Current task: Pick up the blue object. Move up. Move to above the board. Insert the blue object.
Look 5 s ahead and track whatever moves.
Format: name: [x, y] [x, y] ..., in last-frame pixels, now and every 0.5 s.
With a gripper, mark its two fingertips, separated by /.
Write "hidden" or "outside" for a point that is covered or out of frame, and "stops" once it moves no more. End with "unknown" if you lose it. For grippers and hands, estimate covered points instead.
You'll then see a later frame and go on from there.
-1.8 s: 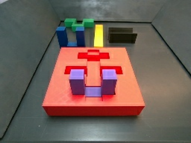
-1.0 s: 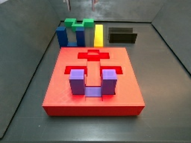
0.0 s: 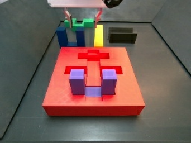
blue U-shaped block: [71, 40] [71, 40] [71, 40] [71, 40] [71, 39] [70, 39] [70, 37] [70, 33] [68, 21] [66, 7] hidden
gripper: [95, 26]/[72, 26] [94, 32]/[72, 32] [93, 35]/[71, 34] [92, 36]/[70, 35] [87, 36]/[74, 35] [85, 37]/[75, 36] [86, 36]/[77, 35] [86, 36]/[76, 35] [85, 24]/[74, 23] outside outside

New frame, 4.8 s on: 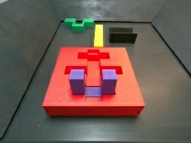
blue U-shaped block: hidden hidden [92, 6] [93, 17] [96, 35] [95, 41] [95, 41] [95, 39] stops
gripper: outside outside outside [119, 15]/[105, 14] [115, 30]/[102, 29] [114, 37]/[101, 37] [113, 36]/[101, 35] [114, 31]/[101, 30] [113, 33]/[101, 32] [112, 34]/[100, 34] [114, 33]/[102, 33]

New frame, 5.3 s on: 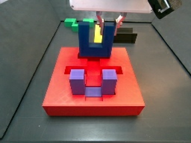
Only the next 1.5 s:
blue U-shaped block: [96, 39] [95, 44] [94, 48] [93, 53]
gripper: [114, 33]/[102, 33] [113, 35]/[101, 34] [112, 38]/[100, 38] [110, 48]/[98, 48]

